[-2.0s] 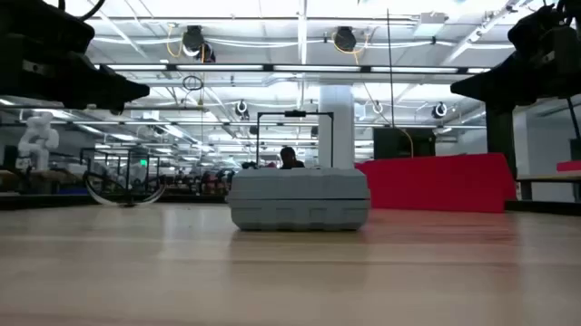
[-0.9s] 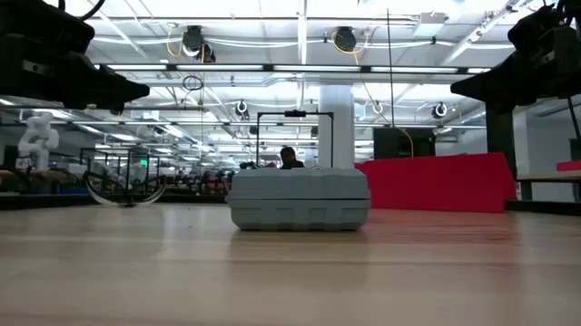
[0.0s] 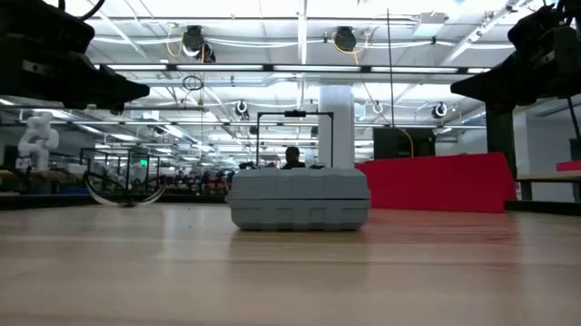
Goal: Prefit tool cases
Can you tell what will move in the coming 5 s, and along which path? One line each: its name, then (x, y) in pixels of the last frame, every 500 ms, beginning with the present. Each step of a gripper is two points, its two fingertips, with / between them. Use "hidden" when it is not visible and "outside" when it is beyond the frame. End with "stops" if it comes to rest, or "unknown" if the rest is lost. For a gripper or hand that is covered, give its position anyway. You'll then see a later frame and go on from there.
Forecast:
robot's left gripper: (147, 95)/(141, 93) (147, 95)/(141, 93) (147, 95)/(141, 93) (147, 95)/(141, 93) (147, 94)/(141, 93) (147, 95)/(141, 93) (148, 84)/(143, 80) outside (172, 30)/(170, 23) (242, 121)/(244, 119) (249, 119)/(250, 118)
robot's right gripper: (450, 90)/(450, 90) (450, 90)/(450, 90) (450, 90)/(450, 90) (450, 90)/(450, 90) (450, 90)/(450, 90) (450, 90)/(450, 90) (450, 90)/(450, 90) (451, 50)/(451, 50) (459, 0)/(451, 14) (406, 72)/(406, 80) (392, 147)/(397, 154)

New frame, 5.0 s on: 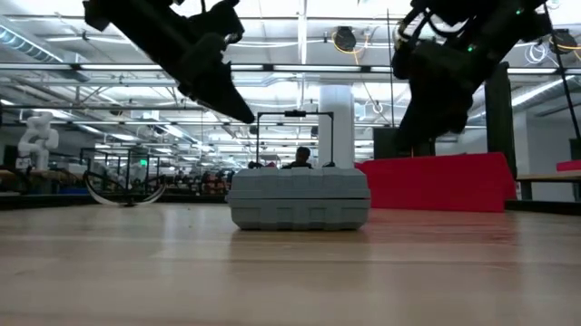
gray plastic tool case: (299, 199) (299, 199) (299, 199) (287, 199) (265, 199) (253, 199) (253, 199) (251, 199) (246, 198) (237, 198) (232, 198)
robot's left gripper: (249, 119)/(250, 118) (220, 132)/(221, 132) (215, 135)/(216, 135) (216, 134)/(217, 134) (216, 134)/(217, 134) (215, 135)/(216, 135) (199, 171)/(199, 172) (200, 171)/(200, 171) (203, 170)/(203, 170) (205, 167)/(206, 168) (151, 193)/(150, 194)
robot's right gripper: (392, 147)/(397, 154) (364, 184)/(376, 195) (355, 183)/(366, 195) (343, 195)/(355, 207) (339, 191)/(339, 192) (341, 184)/(342, 187) (336, 174)/(350, 196) (319, 194)/(334, 216) (308, 187)/(309, 189) (303, 136)/(303, 136) (331, 201)/(331, 201)

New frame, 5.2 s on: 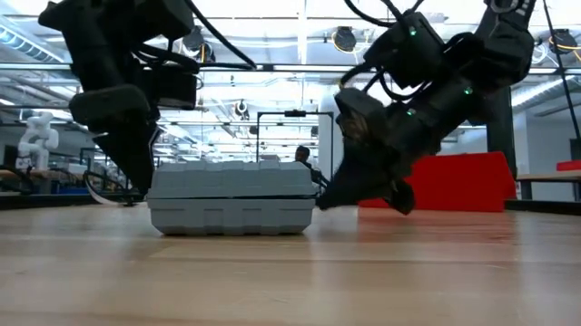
gray plastic tool case: (232, 198) (212, 187) (188, 172) (195, 163) (215, 172) (216, 194) (216, 214) (216, 214) (230, 215) (232, 214) (246, 211)
pink and black pliers: hidden hidden (170, 185) (183, 185) (218, 185) (220, 185) (220, 185) (220, 185) (241, 185) (267, 186) (292, 187)
pink tape measure: hidden hidden (247, 157) (241, 130) (239, 140) (230, 149) hidden hidden hidden hidden (210, 197)
robot's left gripper: (152, 193)/(151, 194) (174, 185)/(173, 185) (193, 177)/(194, 177) (210, 125)/(213, 121) (202, 47)/(203, 38) (195, 73)/(197, 66) (152, 122)/(154, 121) (122, 175)/(123, 177) (114, 210)/(115, 213) (120, 216)/(122, 217) (115, 217)/(116, 217)
robot's right gripper: (315, 203)/(315, 203) (284, 170)/(285, 170) (250, 114)/(250, 114) (230, 88)/(230, 88) (242, 115)/(242, 115) (241, 111)/(241, 111) (291, 143)/(291, 143) (375, 189)/(375, 189) (346, 168)/(346, 168) (283, 227)/(283, 227) (331, 246)/(331, 246)

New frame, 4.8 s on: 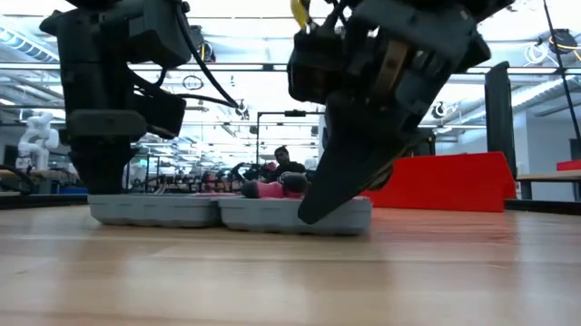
gray plastic tool case: (231, 213) (269, 208) (270, 208) (271, 208) (271, 208) (270, 208) (268, 208) (266, 208) (264, 209) stops
pink and black pliers: (281, 187) (309, 187) (310, 187) (310, 188) (310, 188) (309, 188) (308, 187) (318, 183) (346, 173) (374, 163) (394, 166)
pink tape measure: (214, 197) (202, 197) (202, 197) (202, 197) (202, 197) (202, 197) (200, 197) (199, 197) (197, 197) stops
robot's left gripper: (108, 217)/(109, 218) (126, 213)/(128, 213) (164, 144)/(166, 140) (196, 95)/(197, 96) stops
robot's right gripper: (313, 244)/(313, 244) (351, 219)/(351, 219) (329, 129)/(329, 129) (325, 160)/(327, 163) (306, 185)/(315, 191) (309, 190)/(310, 190) (299, 157)/(299, 157) (303, 168)/(307, 172) (303, 200)/(304, 201) (335, 154)/(336, 155) (401, 190)/(403, 189)

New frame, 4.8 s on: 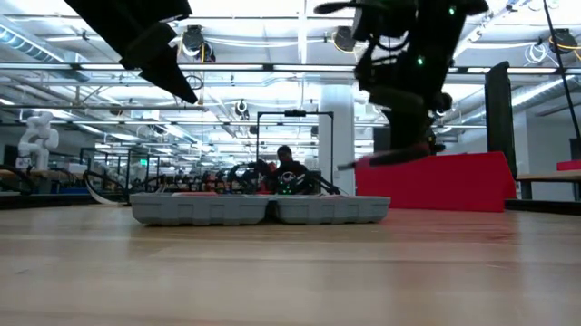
gray plastic tool case: (261, 209) (261, 209) (261, 209) (261, 209) (261, 209) (261, 209) (255, 209) (260, 209) (194, 216) (147, 222) (131, 226)
pink and black pliers: (390, 157) (399, 181) (409, 205) (410, 210) stops
pink tape measure: (194, 197) (194, 197) (194, 197) (194, 197) (194, 197) (194, 197) (191, 197) (194, 197) (186, 197) (170, 187) (157, 188)
robot's left gripper: (194, 99)/(196, 99) (194, 99)/(196, 99) (194, 99)/(196, 99) (194, 100)/(195, 101) (183, 110)/(185, 112) (149, 155)/(150, 159) (163, 190)/(165, 192) (174, 212)/(177, 214) (179, 210)/(182, 211) (183, 209)/(185, 210) (209, 188)/(212, 187)
robot's right gripper: (395, 163)/(396, 162) (407, 213)/(410, 213) (404, 214)/(413, 213) (372, 148)/(379, 151) (295, 109)/(300, 113) (226, 156)/(236, 158) (198, 196)/(215, 203) (197, 194)/(214, 206) (192, 191)/(201, 200) (179, 173)/(181, 176) (177, 157)/(182, 164)

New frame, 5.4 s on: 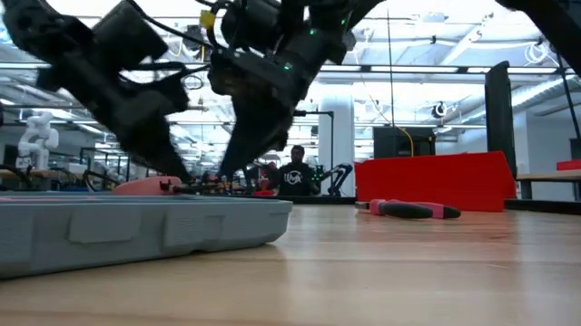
gray plastic tool case: (118, 230) (118, 230) (118, 230) (119, 230) (122, 228) (122, 228) (122, 228) (122, 228) (128, 229) (144, 226) (167, 216)
pink tape measure: (147, 189) (147, 189) (147, 189) (152, 188) (187, 184) (244, 185) (259, 193) (274, 202) hidden hidden hidden
robot's left gripper: (187, 182)/(187, 180) (178, 166)/(179, 165) (179, 165)/(180, 164) (180, 164)/(181, 163) (180, 163)/(182, 163) (181, 161)/(183, 161) (180, 161)/(181, 160) (153, 184)/(154, 184) (160, 179)/(161, 179) stops
robot's right gripper: (225, 171)/(227, 174) (195, 156)/(200, 161) (169, 164)/(185, 173) (169, 196)/(182, 200) (236, 151)/(236, 151) (256, 160)/(256, 160) (259, 165)/(264, 165) (294, 137)/(295, 142) (199, 157)/(202, 159) (271, 214)/(271, 214) (290, 196)/(290, 196)

